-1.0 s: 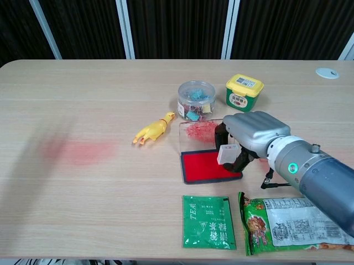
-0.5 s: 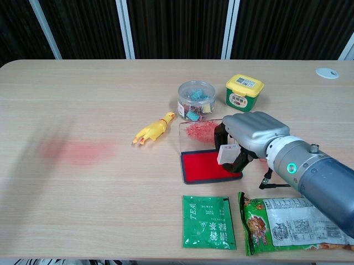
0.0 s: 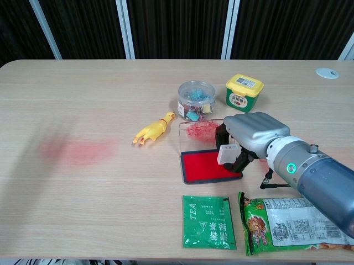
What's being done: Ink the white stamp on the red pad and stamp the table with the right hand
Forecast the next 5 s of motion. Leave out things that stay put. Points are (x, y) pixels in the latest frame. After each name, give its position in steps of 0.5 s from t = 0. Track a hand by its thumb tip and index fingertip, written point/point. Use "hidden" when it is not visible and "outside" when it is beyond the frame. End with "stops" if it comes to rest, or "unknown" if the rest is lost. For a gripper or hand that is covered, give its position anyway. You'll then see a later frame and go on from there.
white stamp with red base: (227, 157) (227, 157) (227, 158) (223, 155) (214, 157) (210, 160) (208, 159) (209, 158) (211, 160) (220, 153) (252, 133)
five-fingered robot hand: (226, 166)/(220, 150) (226, 164)/(221, 149) (224, 163)/(220, 149) (220, 160)/(217, 145) (211, 162)/(208, 148) (207, 165)/(204, 151) (205, 163)/(201, 150) (206, 163)/(203, 150) (208, 166)/(205, 151) (217, 158)/(214, 143) (250, 138)/(248, 123)

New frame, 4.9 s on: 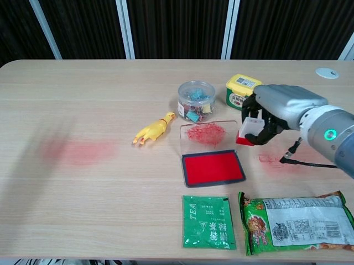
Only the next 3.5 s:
white stamp with red base: (249, 131) (263, 140) (272, 148) (273, 151) stops
five-fingered robot hand: (247, 136)/(245, 121) (261, 145)/(259, 130) (269, 151)/(269, 138) (271, 155)/(270, 142) (272, 156)/(270, 144) (272, 158)/(270, 144) (272, 158)/(268, 145) (274, 166)/(264, 131)

